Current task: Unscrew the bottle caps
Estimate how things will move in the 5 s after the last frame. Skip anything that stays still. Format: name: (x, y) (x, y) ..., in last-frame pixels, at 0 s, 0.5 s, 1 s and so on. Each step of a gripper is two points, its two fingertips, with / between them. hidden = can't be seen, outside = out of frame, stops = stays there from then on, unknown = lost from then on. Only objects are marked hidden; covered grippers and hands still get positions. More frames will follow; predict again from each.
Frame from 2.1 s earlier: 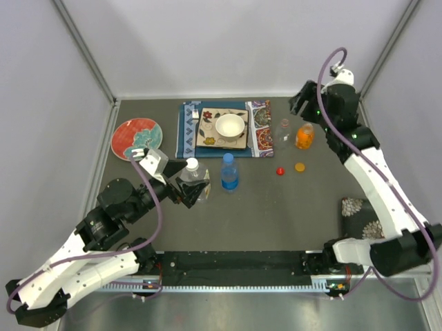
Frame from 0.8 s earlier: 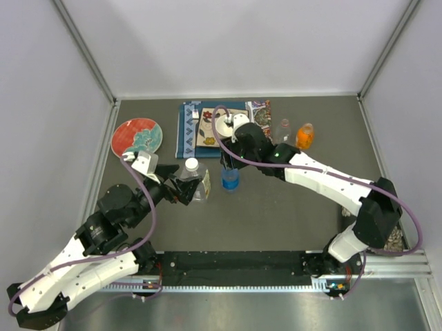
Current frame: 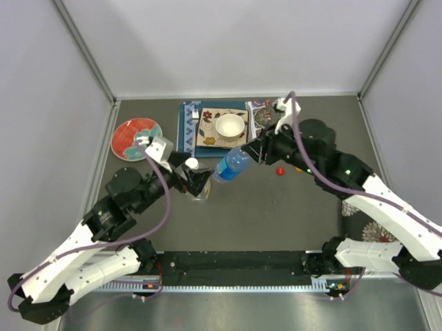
blue-labelled water bottle: (233, 163) (230, 181) (227, 179) (223, 181) (228, 181) (231, 164) (229, 161) (226, 169) (224, 183) (225, 202) (228, 207)
blue bottle cap: hidden hidden (254, 149) (249, 149) (253, 152) (247, 143) (244, 140) (244, 145) (245, 153) (252, 179) (257, 187)
robot's left gripper: (191, 154)/(213, 168) (226, 155)/(231, 178) (229, 162)/(233, 186) (236, 172)/(237, 187) (238, 175)/(240, 187) (231, 162)/(240, 173) (226, 158)/(236, 169) (225, 159)/(235, 170) (236, 176)/(238, 190) (242, 205)/(234, 218) (242, 211)/(234, 222)
robot's right gripper: (244, 146)/(251, 143) (246, 160)/(250, 155) (242, 156)/(246, 151) (236, 157)/(239, 152) (236, 152)/(248, 143) (246, 132)/(259, 130) (240, 134)/(253, 133) (242, 135)/(243, 135) (244, 154)/(246, 150) (253, 187)/(251, 180) (256, 194)/(253, 184)

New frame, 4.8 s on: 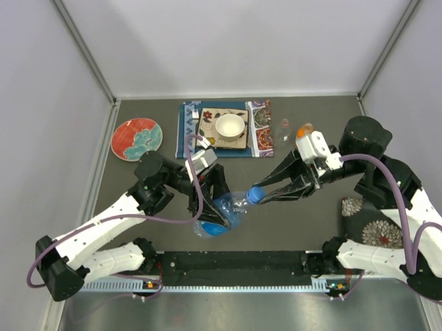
blue-labelled water bottle: (225, 213) (232, 199) (235, 179) (231, 158) (231, 160) (233, 179) (235, 197) (235, 212) (225, 210) (216, 209) (212, 208)
blue bottle cap: (256, 194) (260, 177) (257, 157) (246, 135) (246, 139) (253, 157) (259, 176) (264, 191) hidden hidden hidden
robot's left gripper: (240, 214)/(231, 225) (244, 197)/(240, 210) (244, 173)/(248, 187) (230, 155)/(239, 166) (229, 154)/(239, 165) (230, 157)/(240, 168) (250, 185)/(250, 200) (252, 212)/(244, 225) (243, 206)/(238, 218) (226, 204)/(223, 219) (224, 204)/(223, 218)
robot's right gripper: (254, 196)/(252, 189) (256, 188)/(256, 160) (256, 143)/(270, 123) (239, 134)/(256, 130) (239, 130)/(248, 128) (239, 134)/(244, 133) (250, 166)/(250, 158) (257, 200)/(252, 189) (298, 130)/(304, 123) (296, 163)/(302, 164) (315, 160)/(320, 163)

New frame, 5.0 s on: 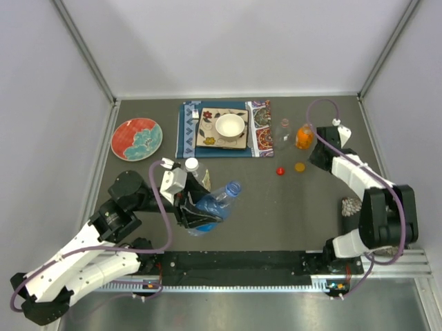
blue-labelled water bottle: (212, 208) (209, 211) (210, 211) (211, 211) (216, 208) (228, 200) (231, 194) (233, 193) (246, 184) (307, 139) (344, 114)
robot's left gripper: (224, 204)/(223, 218) (221, 205)/(220, 219) (222, 206)/(221, 220) (222, 206)/(221, 220) (227, 204)/(227, 217) (237, 196)/(238, 208) (242, 190)/(244, 201) (243, 188)/(244, 200) (235, 173)/(243, 198) (204, 167)/(216, 195) (192, 171)/(207, 198)
robot's right gripper: (315, 160)/(320, 163) (316, 163)/(322, 166) (317, 166)/(323, 170) (314, 165)/(324, 171) (312, 115)/(325, 123) (257, 161)/(265, 148) (246, 175)/(255, 162) (245, 171)/(248, 167) (253, 158)/(258, 155) (334, 82)/(342, 85) (364, 90)/(371, 94)

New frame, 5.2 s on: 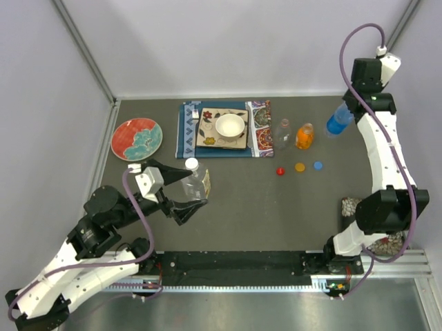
blue-labelled water bottle: (340, 119) (331, 130) (329, 133) stops
robot's left gripper: (193, 172)/(208, 199) (198, 173)/(213, 198) (201, 174)/(215, 199) (202, 175)/(216, 199) (202, 175)/(216, 200) (202, 176)/(216, 200) (201, 175)/(216, 199) (145, 161)/(172, 161) (132, 174)/(158, 170) (132, 176)/(158, 173) (135, 177)/(161, 174)
robot's right gripper: (356, 97)/(362, 100) (346, 106)/(352, 109) (341, 112)/(347, 115) (337, 111)/(347, 116) (332, 111)/(343, 115) (332, 111)/(342, 116) (326, 90)/(346, 99) (230, 130)/(248, 123) (188, 167)/(207, 153) (181, 168)/(198, 156) (188, 165)/(196, 159)

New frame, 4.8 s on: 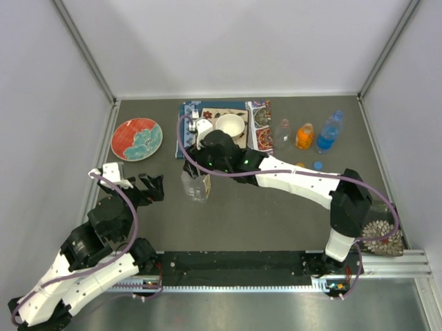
large clear bottle with white cap: (196, 182) (206, 190) (240, 170) (250, 192) (254, 199) (254, 198) (250, 192) (247, 187) (247, 185) (247, 183) (245, 175)
robot's left gripper: (134, 177)/(161, 174) (139, 176)/(165, 174) (177, 162)/(200, 171) (235, 165)/(241, 186) (242, 173)/(243, 196) (244, 178)/(242, 201) (244, 177)/(242, 200) (250, 184)/(247, 199) (246, 182)/(245, 201) (240, 176)/(248, 196) (234, 170)/(247, 190)
robot's right gripper: (185, 168)/(197, 160) (199, 165)/(206, 160) (246, 143)/(254, 139) (264, 168)/(268, 161) (265, 170)/(268, 162) (261, 163)/(264, 156) (259, 151)/(262, 146) (255, 151)/(259, 146) (254, 157)/(259, 150) (259, 143)/(271, 134) (258, 140)/(271, 138)

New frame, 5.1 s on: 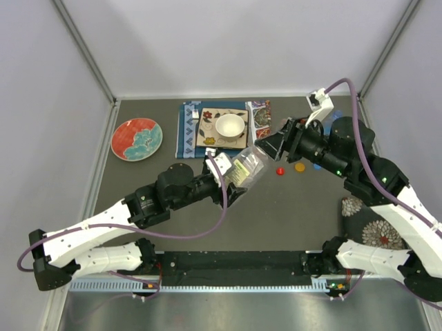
large clear bottle with white cap: (244, 172) (245, 173) (243, 179) (248, 194) (247, 209) (247, 209) (249, 189) (246, 167) (244, 164) (243, 161) (242, 159)
robot's left gripper: (233, 169)/(246, 188) (232, 169)/(245, 187) (231, 172)/(242, 191) (245, 187)/(244, 207) (247, 201)/(238, 221) (247, 205)/(237, 225) (246, 183)/(248, 203) (230, 158)/(245, 176) (228, 156)/(245, 171) (227, 157)/(244, 173) (234, 162)/(247, 182)
robot's right gripper: (257, 141)/(269, 138) (258, 142)/(264, 141) (258, 146)/(264, 144) (262, 162)/(265, 153) (272, 189)/(271, 176) (274, 195)/(272, 182) (274, 155)/(289, 126) (262, 131)/(283, 125) (255, 128)/(275, 125) (256, 129)/(262, 128) (259, 138)/(266, 133)

